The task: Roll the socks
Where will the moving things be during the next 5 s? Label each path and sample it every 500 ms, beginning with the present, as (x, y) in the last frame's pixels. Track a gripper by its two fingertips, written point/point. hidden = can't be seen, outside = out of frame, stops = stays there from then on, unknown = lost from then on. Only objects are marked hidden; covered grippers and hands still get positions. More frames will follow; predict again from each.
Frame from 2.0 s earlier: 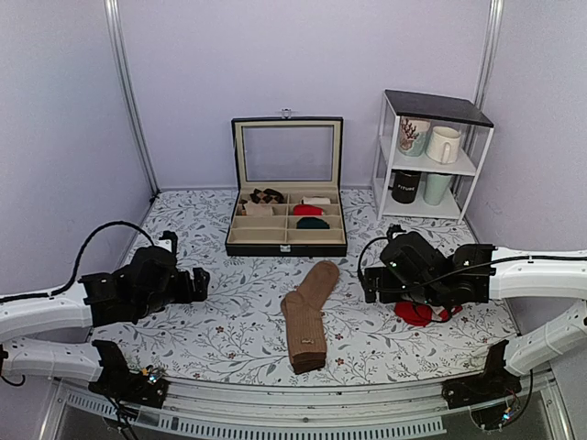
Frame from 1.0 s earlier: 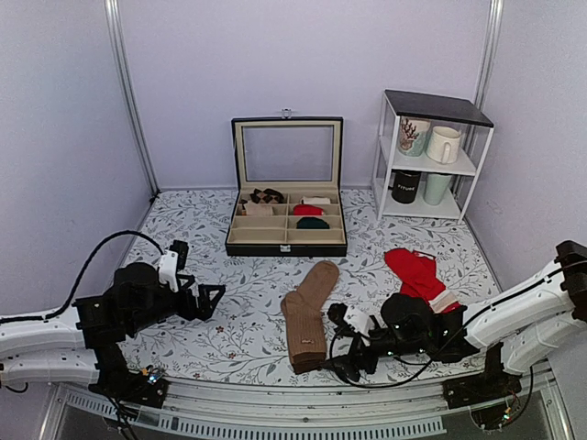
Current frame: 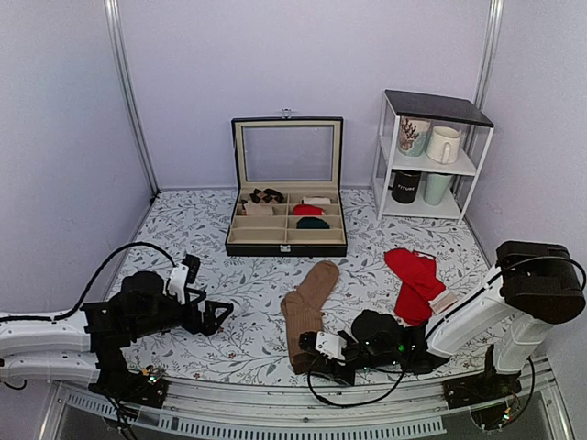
robot's left gripper: (206, 295)/(232, 307) (224, 297)/(247, 314) (248, 314)/(261, 345) (269, 340)/(278, 371) (296, 352)/(301, 377) (301, 362)/(304, 376) (304, 370)/(304, 370) (298, 376)/(298, 376) (298, 378)/(298, 378) (294, 374)/(296, 379) (285, 364)/(290, 382)
robot's right gripper: (304, 371)/(306, 357) (303, 374)/(306, 361) (299, 365)/(299, 364) (307, 364)/(307, 364) (309, 366)/(309, 366) (308, 368)/(309, 368) (307, 369)/(310, 367) (316, 373)/(316, 354) (311, 392)/(310, 376) (308, 377)/(308, 376) (307, 371)/(307, 370)

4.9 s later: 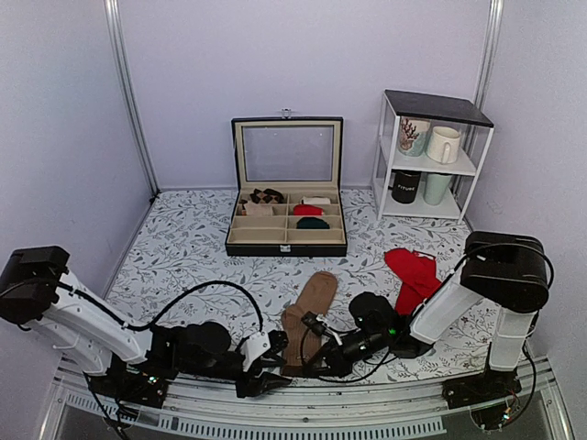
robot's left gripper: (285, 363)/(290, 381) (284, 357)/(291, 377) (292, 361)/(298, 380) (294, 368)/(294, 370) (299, 374)/(300, 375) (302, 377)/(302, 378) (303, 378)/(304, 379) (283, 348)/(291, 375) (281, 361)/(287, 384) (286, 362)/(290, 382) (292, 375)/(292, 376)
robot's right gripper: (307, 371)/(307, 371) (307, 368)/(307, 368) (307, 367)/(307, 367) (306, 366)/(307, 366) (315, 371)/(321, 352) (319, 382)/(322, 362) (318, 376)/(319, 373) (311, 378)/(311, 376) (308, 379)/(309, 378) stops

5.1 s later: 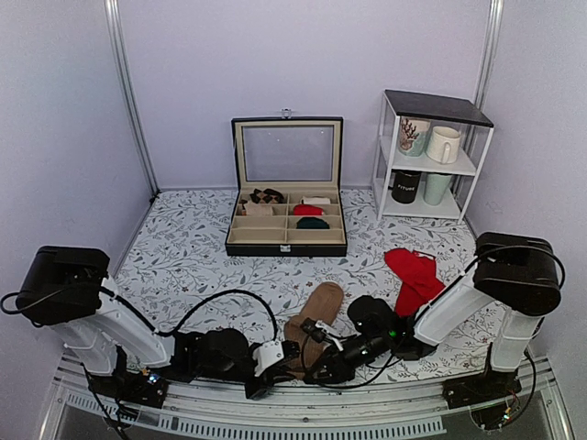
robot's left gripper: (293, 375)/(293, 376) (303, 374)/(304, 375) (305, 374)/(305, 375) (305, 374)/(305, 375) (292, 346)/(298, 367) (298, 362)/(300, 382) (297, 365)/(299, 379) (297, 372)/(298, 373) (306, 372)/(306, 373) stops
robot's right gripper: (308, 381)/(310, 377) (327, 386)/(334, 367) (321, 379)/(326, 359) (317, 376)/(318, 372) (318, 374)/(318, 372) (311, 378)/(312, 376) (311, 378)/(311, 376) (308, 380)/(310, 375) (334, 365)/(341, 349) (323, 377)/(329, 358) (317, 382)/(320, 368)

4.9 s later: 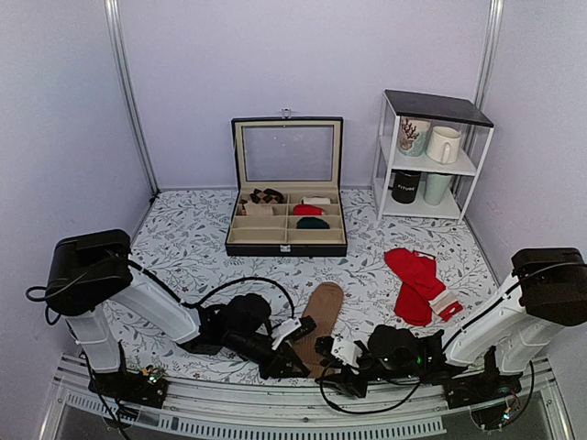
brown ribbed socks: (317, 332) (316, 331) (308, 334) (305, 335) (305, 335) (306, 335) (307, 335) (307, 335) (306, 334) stops
robot's left gripper: (304, 372)/(305, 372) (301, 363)/(305, 373) (285, 345)/(293, 371) (288, 361)/(292, 381) (292, 375)/(292, 376) (297, 373)/(297, 373) (296, 373)/(296, 374) (296, 373)/(296, 374) (282, 359)/(285, 369) (281, 354)/(284, 371) (284, 363)/(287, 380)
robot's right gripper: (316, 381)/(320, 365) (317, 376)/(318, 373) (308, 378)/(308, 377) (306, 380)/(307, 378) (306, 381)/(307, 379) (316, 387)/(321, 366) (313, 379)/(317, 356) (309, 382)/(311, 366) (306, 374)/(307, 370) stops

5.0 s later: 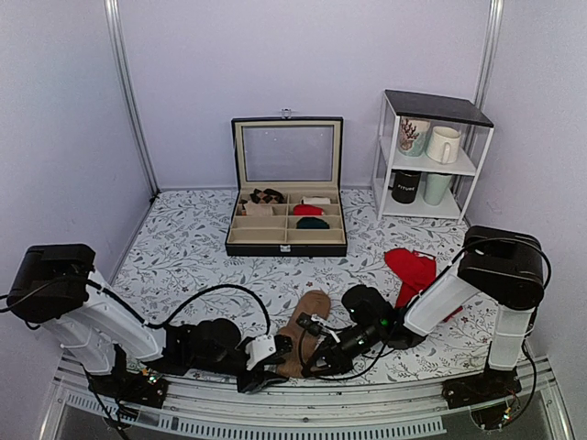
robot's left gripper: (284, 363)/(287, 380) (289, 372)/(289, 374) (290, 373)/(290, 374) (290, 373)/(290, 374) (290, 374)/(291, 375) (290, 374)/(291, 375) (283, 361)/(290, 381) (277, 351)/(285, 386) (288, 353)/(294, 385) (297, 366)/(299, 372) (297, 367)/(298, 368)
robot's right gripper: (306, 376)/(306, 374) (306, 377)/(308, 373) (322, 369)/(326, 347) (309, 381)/(311, 358) (309, 377)/(310, 369) (306, 377)/(308, 364) (306, 377)/(307, 374) (307, 371)/(308, 369) (308, 372)/(309, 371) (308, 371)/(309, 370) (318, 365)/(322, 357)

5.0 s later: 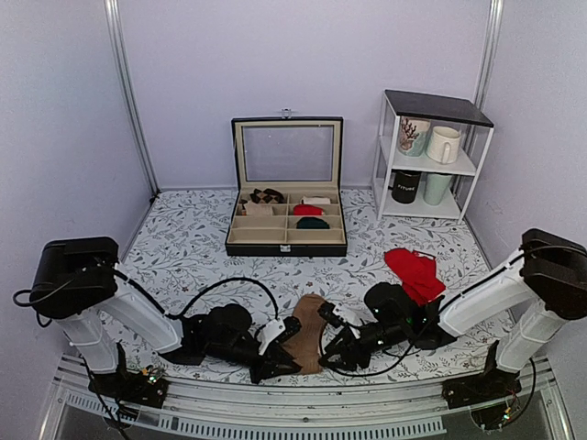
robot's left gripper: (297, 368)/(297, 369) (298, 371)/(298, 372) (296, 369)/(297, 372) (284, 353)/(287, 372) (280, 356)/(287, 380) (286, 364)/(289, 371) (287, 367)/(288, 368) (290, 371)/(291, 373) (290, 372)/(291, 373) (289, 370)/(290, 372) (280, 354)/(286, 378)
robot's right gripper: (319, 364)/(324, 352) (309, 375)/(312, 354) (307, 374)/(308, 369) (304, 374)/(305, 370) (302, 369)/(303, 367) (303, 369)/(303, 368) (308, 366)/(311, 358) (305, 372)/(305, 345) (303, 376)/(304, 356) (300, 371)/(300, 367) (296, 365)/(296, 362)

